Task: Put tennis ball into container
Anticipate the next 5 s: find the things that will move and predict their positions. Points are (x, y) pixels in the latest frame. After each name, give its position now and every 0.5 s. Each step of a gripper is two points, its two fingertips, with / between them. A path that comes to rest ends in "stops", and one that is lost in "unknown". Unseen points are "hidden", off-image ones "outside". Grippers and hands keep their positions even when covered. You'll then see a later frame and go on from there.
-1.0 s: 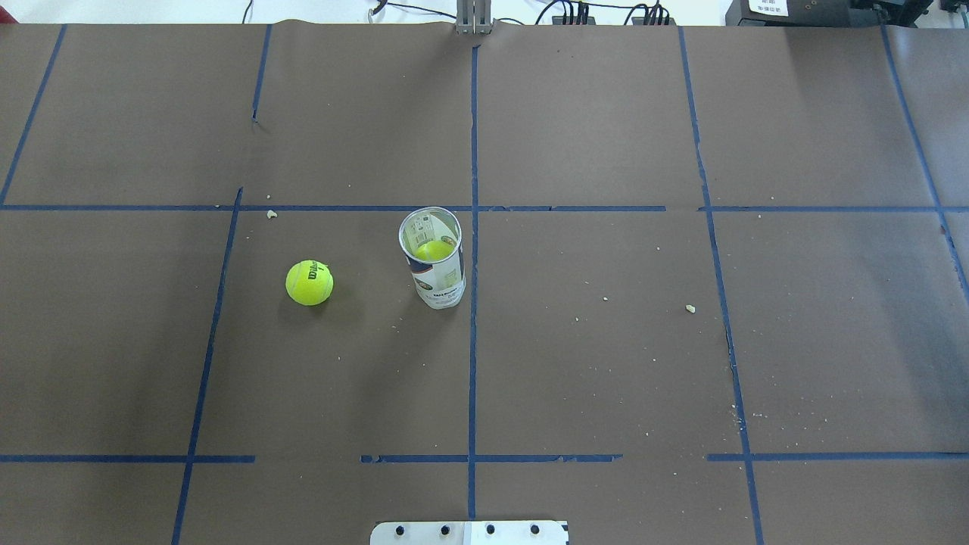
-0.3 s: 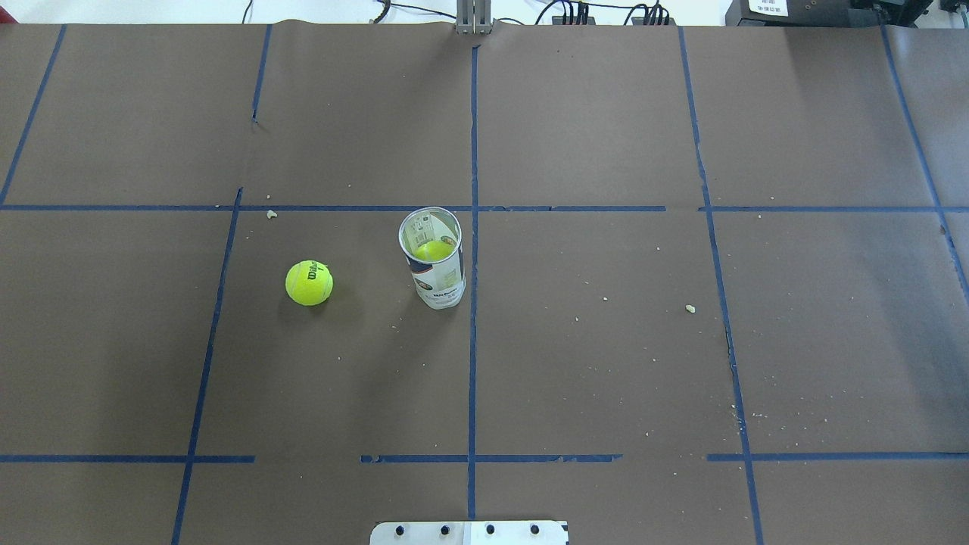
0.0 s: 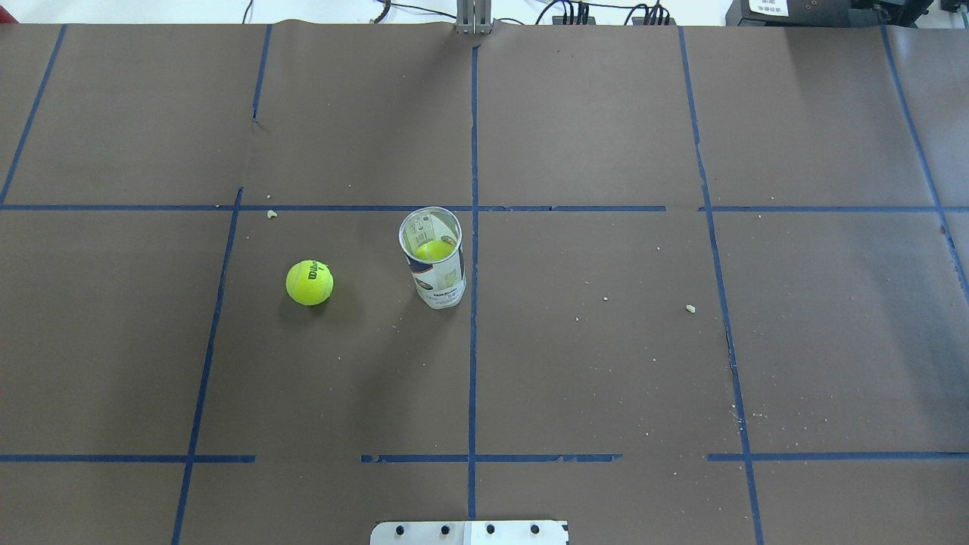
yellow tennis ball: (309, 283) (309, 283) (309, 283) (309, 283) (309, 283) (309, 283) (309, 283) (309, 283) (290, 247) (268, 206) (353, 182)
robot's left gripper: outside (108, 180)/(178, 178) (198, 212)/(260, 215) (262, 261)/(319, 259) (278, 268)/(333, 266) (281, 268)/(335, 266) (279, 270)/(334, 268) (281, 271)/(332, 269) (278, 257)/(312, 258) (240, 174)/(283, 174) (327, 168)/(372, 162)

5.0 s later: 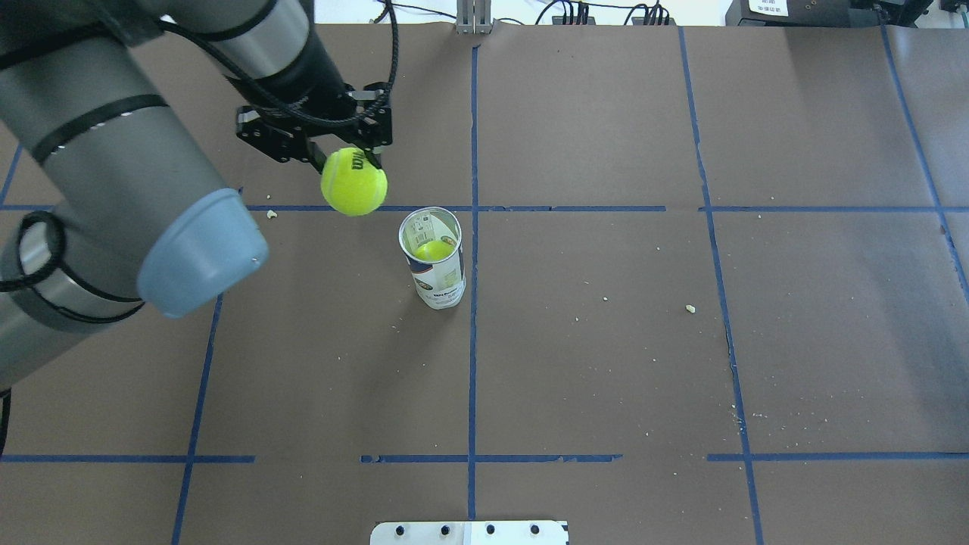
yellow tennis ball: (353, 182) (410, 207) (424, 215) (427, 226) (429, 240) stops
robot's left gripper: (327, 168)/(372, 162) (392, 199)/(434, 191) (402, 206)/(443, 199) (383, 205)/(454, 193) (327, 190)/(401, 175) (121, 95)/(195, 90) outside outside outside outside outside

